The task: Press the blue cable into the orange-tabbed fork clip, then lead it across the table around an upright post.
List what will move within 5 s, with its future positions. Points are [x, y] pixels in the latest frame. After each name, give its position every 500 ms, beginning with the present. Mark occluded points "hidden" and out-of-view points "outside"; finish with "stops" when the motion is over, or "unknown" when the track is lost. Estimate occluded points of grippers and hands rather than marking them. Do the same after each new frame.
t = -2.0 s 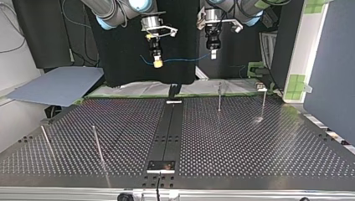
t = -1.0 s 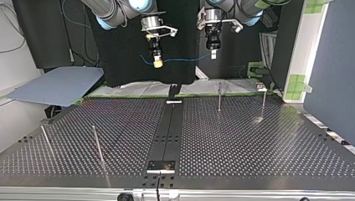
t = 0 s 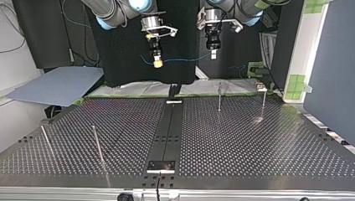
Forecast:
blue cable: [185, 60] [185, 60] [185, 60] [185, 60] [185, 60] [185, 60] [186, 58] [186, 58] [185, 57] [184, 59] [189, 67]

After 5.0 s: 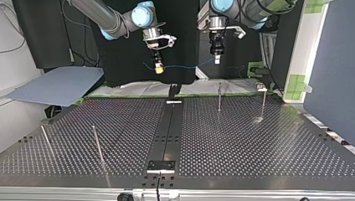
blue cable: [189, 67] [192, 69] [193, 74] [192, 81] [194, 79] [195, 81] [195, 83] [195, 84] [194, 85] [193, 90] [193, 90]
robot's left gripper: [217, 63] [227, 65] [229, 69] [226, 78] [232, 81] [234, 88] [235, 89] [234, 90] [233, 94] [234, 98] [238, 100]
robot's right gripper: [160, 70] [163, 73] [161, 79] [159, 81] [161, 82] [162, 84] [160, 87] [157, 89] [156, 93] [151, 97] [150, 97]

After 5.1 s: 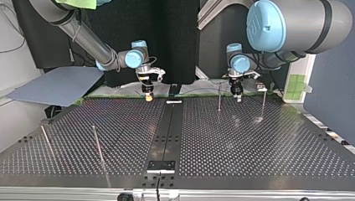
robot's left gripper: [238, 99] [233, 92] [230, 83] [225, 81] [225, 82] [223, 81] [215, 84] [207, 79] [208, 81] [208, 91] [210, 95]

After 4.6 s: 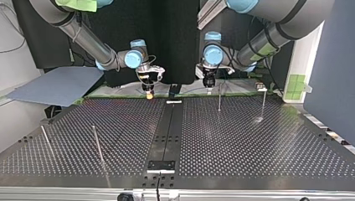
blue cable: [191, 91] [191, 93] [191, 95] [191, 96] [191, 100] [188, 107] [184, 117] [181, 130] [177, 142] [172, 151] [165, 158]
robot's left gripper: [208, 92] [210, 95] [209, 98] [209, 98] [206, 103] [202, 107] [195, 114] [195, 121] [195, 128] [189, 140] [179, 157]
robot's right gripper: [151, 95] [151, 95] [151, 95] [151, 94] [150, 100] [146, 107] [143, 117] [136, 127] [126, 137] [111, 145] [95, 149]

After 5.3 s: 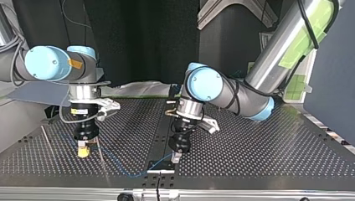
blue cable: [160, 161] [153, 154] [145, 143] [143, 142] [144, 141] [143, 141] [142, 143] [141, 145] [140, 147] [138, 147] [137, 140]
robot's left gripper: [176, 162] [172, 158] [157, 151] [154, 146] [157, 143] [157, 142] [160, 141] [161, 142] stops
robot's right gripper: [86, 150] [74, 150] [54, 149] [58, 145] [79, 132] [93, 120] [100, 108] [105, 98] [109, 92] [109, 86] [114, 77]

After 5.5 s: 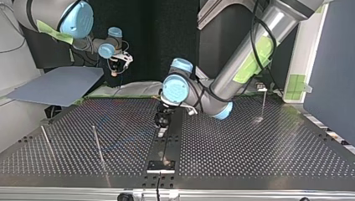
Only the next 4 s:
blue cable: [136, 133] [136, 132] [136, 130] [136, 123] [132, 117] [128, 116] [125, 115] [126, 114] [127, 112]
robot's left gripper: [159, 131] [162, 126] [166, 124] [159, 114] [149, 115] [121, 117] [109, 119] [110, 115] [118, 110]

